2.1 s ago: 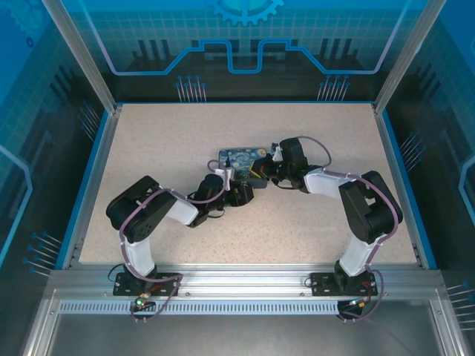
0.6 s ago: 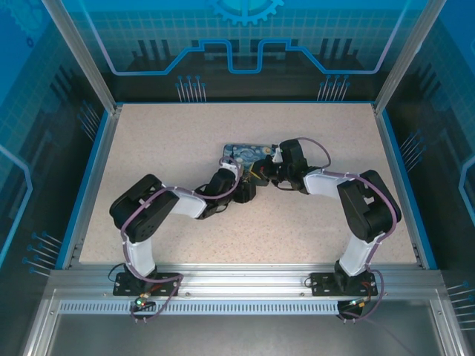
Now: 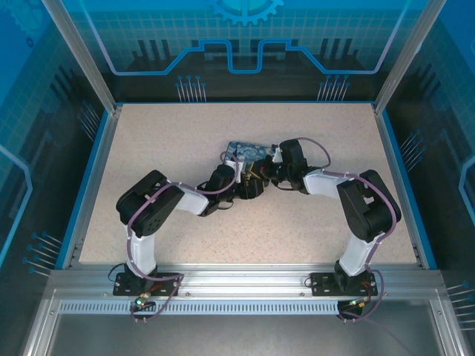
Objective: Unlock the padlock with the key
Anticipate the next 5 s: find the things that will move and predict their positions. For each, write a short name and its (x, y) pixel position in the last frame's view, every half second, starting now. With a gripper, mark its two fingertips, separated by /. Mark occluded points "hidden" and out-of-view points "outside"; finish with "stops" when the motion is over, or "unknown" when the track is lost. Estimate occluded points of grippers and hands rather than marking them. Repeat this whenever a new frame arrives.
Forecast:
robot's left gripper: (251, 185)/(262, 185) (247, 183)/(258, 181) (246, 183)/(257, 180) (246, 183)/(257, 180) (248, 184)/(262, 184) (252, 185)/(263, 182) (246, 182)/(257, 179) (235, 186)/(249, 186) (237, 187)/(252, 189) (238, 181)/(252, 185) (245, 178)/(259, 183)
robot's right gripper: (250, 170)/(250, 170) (250, 170)/(250, 170) (250, 170)/(250, 170) (251, 169)/(251, 169) (251, 169)/(251, 169) (251, 169)/(251, 169) (252, 169)/(252, 169) (256, 158)/(256, 158) (263, 151)/(263, 151) (264, 156)/(264, 156) (264, 156)/(264, 156)

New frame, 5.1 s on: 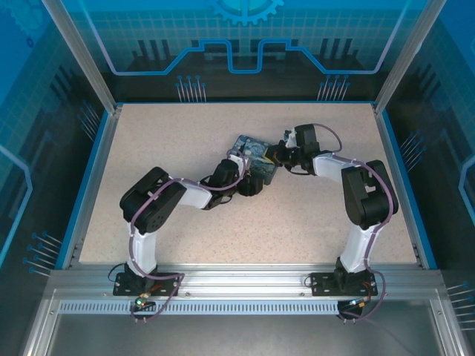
Starry Night tin box: (255, 159) (255, 158) (256, 157) (257, 156) (257, 156) (257, 156) (258, 156) (258, 156) (256, 157) (251, 163) (251, 170)
robot's left gripper: (247, 179)/(261, 182) (253, 176)/(265, 177) (253, 175)/(264, 174) (253, 176)/(262, 173) (251, 176)/(258, 172) (251, 176)/(257, 173) (252, 175)/(257, 173) (252, 175)/(256, 173) (252, 175)/(254, 175) (247, 182)/(249, 181) (248, 190)/(249, 189)
robot's right gripper: (264, 156)/(264, 156) (266, 155)/(266, 155) (265, 155)/(265, 155) (266, 155)/(266, 155) (266, 155)/(266, 155) (266, 155)/(266, 155) (266, 154)/(266, 154) (267, 154)/(267, 154) (267, 154)/(267, 154) (270, 146)/(270, 146) (273, 182)/(273, 182)

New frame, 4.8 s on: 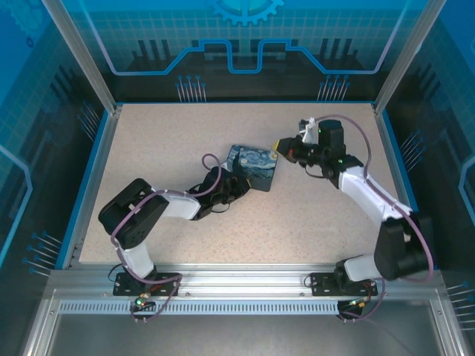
robot's right gripper: (274, 147)/(274, 147) (274, 203)/(274, 203) (271, 201)/(271, 201) (263, 201)/(263, 201) (266, 193)/(266, 193) (264, 193)/(264, 193) (259, 191)/(259, 191) (258, 190)/(258, 190) (257, 189)/(257, 189) (256, 190)/(256, 190) (253, 189)/(253, 189)

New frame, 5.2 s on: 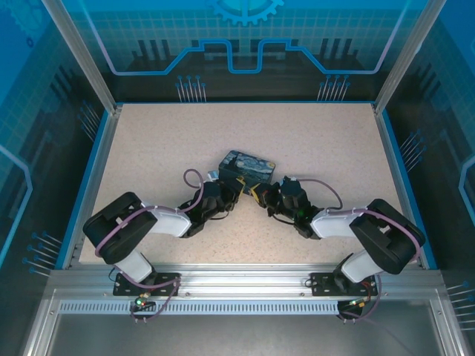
robot's right gripper: (253, 189)/(253, 189) (252, 189)/(252, 189) (252, 188)/(252, 188) (250, 186)/(250, 186) (246, 186)/(246, 186) (245, 187)/(245, 187) (246, 185)/(252, 197) (258, 182)/(262, 191) (260, 193)/(262, 196) (255, 191)/(257, 193) (250, 186)/(253, 191)

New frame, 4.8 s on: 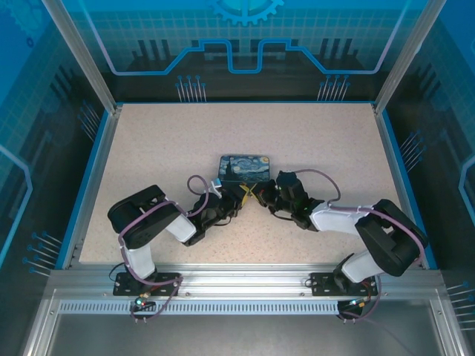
robot's right gripper: (252, 190)/(252, 190) (255, 181)/(265, 191) (260, 186)/(273, 183) (257, 199)/(267, 193) (252, 199)/(261, 193) (250, 201)/(260, 194) (249, 199)/(257, 193) (251, 197)/(252, 196) (247, 197)/(254, 194) (253, 194)/(264, 190) (250, 198)/(260, 197)

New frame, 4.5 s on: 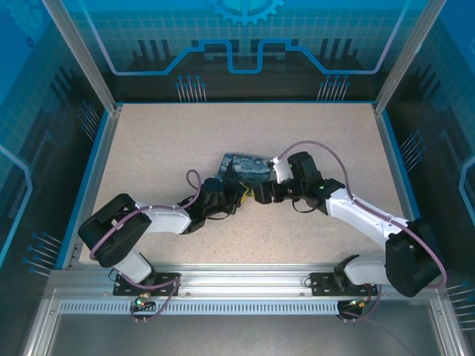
Starry Night tin box: (246, 174) (245, 173) (244, 172) (243, 171) (242, 169) (241, 167) (239, 165) (239, 165) (239, 165) (239, 165) (242, 169)
robot's left gripper: (247, 192)/(247, 190) (246, 197)/(246, 195) (247, 203)/(248, 202) (242, 215)/(249, 206) (228, 197)/(237, 187) (215, 194)/(226, 185) (209, 184)/(220, 174) (207, 184)/(217, 173) stops
robot's right gripper: (253, 193)/(263, 190) (249, 198)/(260, 197) (250, 199)/(262, 201) (250, 187)/(262, 190) (250, 167)/(261, 170) (253, 182)/(263, 185) (249, 193)/(256, 194) (242, 188)/(249, 189) (241, 187)/(247, 188) (244, 189)/(247, 189) (248, 193)/(249, 193)

